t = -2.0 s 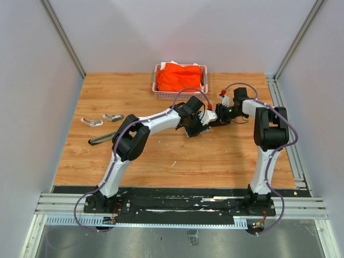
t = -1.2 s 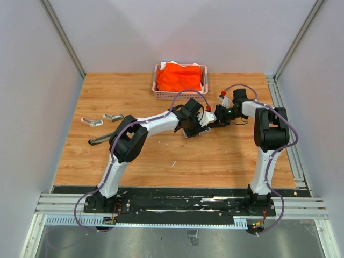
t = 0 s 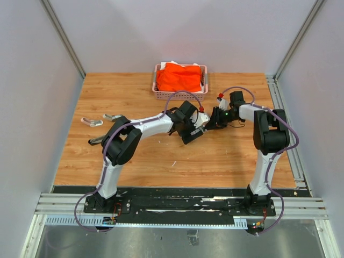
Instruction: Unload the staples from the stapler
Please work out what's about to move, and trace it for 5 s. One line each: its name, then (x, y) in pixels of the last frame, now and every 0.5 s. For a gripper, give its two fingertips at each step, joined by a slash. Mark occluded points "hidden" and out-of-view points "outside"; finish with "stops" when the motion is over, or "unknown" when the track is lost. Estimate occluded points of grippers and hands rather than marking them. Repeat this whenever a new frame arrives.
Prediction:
robot's left gripper: (183, 127)/(190, 141) (181, 131)/(187, 143) (181, 132)/(186, 142) (182, 133)/(185, 141) (182, 133)/(185, 140) stops

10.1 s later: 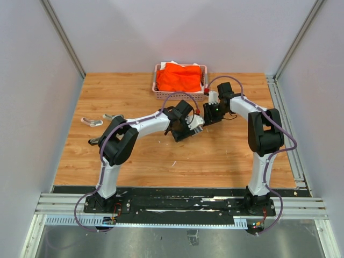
robot's left gripper: (178, 131)/(182, 140) (185, 125)/(191, 138) (188, 128)/(194, 140) (189, 129)/(194, 139) (190, 130)/(195, 138) (190, 130)/(194, 138) (190, 130)/(194, 138) (188, 127)/(193, 136) (181, 119)/(188, 131) (180, 121)/(187, 133) (180, 122)/(187, 134)
robot's right gripper: (203, 125)/(207, 125) (204, 126)/(207, 125) (201, 126)/(204, 126) (201, 126)/(203, 126) (200, 127)/(202, 127) (200, 129)/(201, 129) (200, 130)/(201, 130) (202, 127)/(202, 127) (206, 120)/(206, 120) (207, 124)/(207, 124) (206, 127)/(208, 126)

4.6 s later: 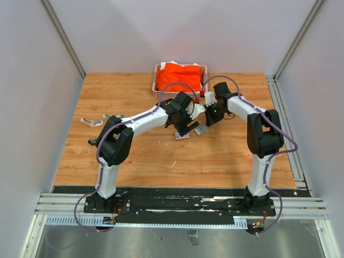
robot's left gripper: (180, 121)/(187, 133) (180, 122)/(187, 134) (180, 122)/(187, 134) (179, 123)/(186, 135) (179, 123)/(186, 135) (179, 124)/(186, 136) (179, 124)/(186, 136) (179, 124)/(186, 136) (178, 124)/(185, 136) (175, 125)/(181, 141) (175, 127)/(180, 142)
robot's right gripper: (207, 126)/(207, 125) (206, 127)/(208, 126) (204, 126)/(209, 123) (204, 127)/(211, 123) (205, 130)/(212, 125) (204, 126)/(211, 121) (203, 127)/(211, 120) (203, 132)/(211, 126) (202, 129)/(210, 123) (206, 128)/(214, 122) (216, 126)/(218, 116)

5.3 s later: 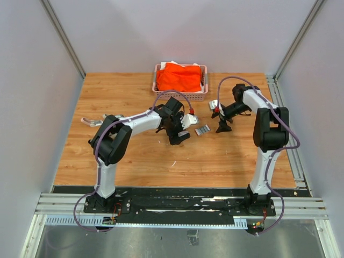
robot's left gripper: (176, 128)/(180, 143) (175, 131)/(180, 144) (176, 132)/(181, 145) (177, 132)/(182, 144) (177, 134)/(182, 144) (178, 135)/(182, 144) (178, 135)/(183, 144) (180, 137)/(183, 144) stops
robot's right gripper: (216, 132)/(212, 118) (214, 131)/(209, 119) (211, 134)/(205, 123) (209, 135)/(204, 126) (206, 134)/(203, 128) (205, 135)/(202, 129) (204, 135)/(201, 130) stops

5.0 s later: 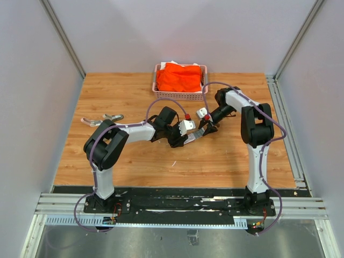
robot's left gripper: (181, 138)/(183, 146) (182, 138)/(184, 146) (182, 138)/(185, 146) (182, 138)/(185, 146) (183, 138)/(185, 146) (183, 138)/(185, 146) (183, 138)/(185, 146) (183, 138)/(186, 146) (183, 137)/(186, 146) (172, 137)/(178, 151) (173, 144)/(178, 153)

